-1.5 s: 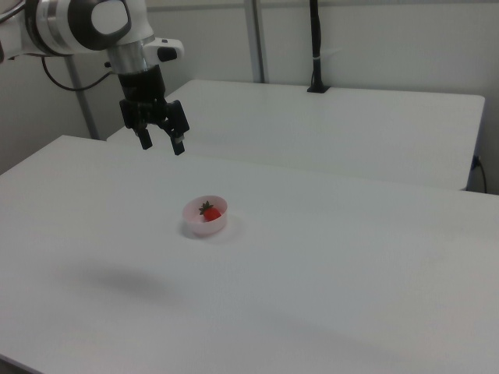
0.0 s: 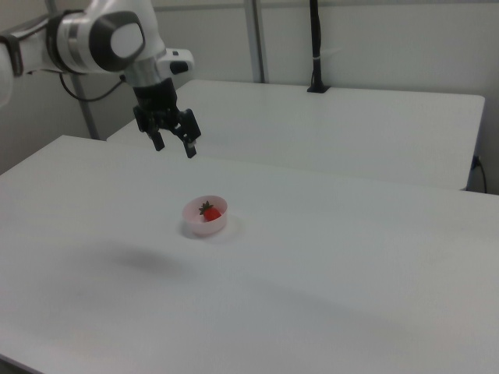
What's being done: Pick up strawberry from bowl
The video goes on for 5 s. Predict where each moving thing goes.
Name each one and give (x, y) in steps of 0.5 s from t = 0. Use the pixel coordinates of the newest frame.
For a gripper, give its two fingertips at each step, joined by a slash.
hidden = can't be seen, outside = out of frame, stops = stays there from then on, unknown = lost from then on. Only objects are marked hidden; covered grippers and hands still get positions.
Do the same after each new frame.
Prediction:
red strawberry: (211, 212) (211, 212) (211, 212) (211, 212) (211, 212) (210, 211) (209, 210) (209, 210) (210, 210) (210, 207) (210, 201)
gripper: (192, 156)/(164, 150) (200, 177)/(169, 174) (211, 195)/(182, 195) (216, 204)/(191, 204) (219, 212)/(196, 213) (222, 217)/(199, 218) (217, 220)/(205, 221) (218, 217)/(207, 218) (223, 215)/(201, 216) (223, 213)/(204, 214) (221, 214)/(207, 214)

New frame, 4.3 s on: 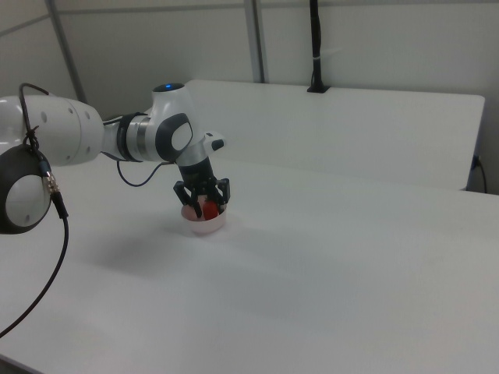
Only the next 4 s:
red strawberry: (211, 210) (210, 204) (209, 198) (222, 201) (270, 230) (298, 246) stops
gripper: (223, 215)/(202, 216) (221, 214)/(207, 214) (218, 207)/(205, 207) (225, 198)/(210, 199) (281, 229)/(265, 230) (309, 250)/(291, 250) (297, 217)/(262, 219) (214, 160)/(184, 156) (188, 157)/(161, 148)

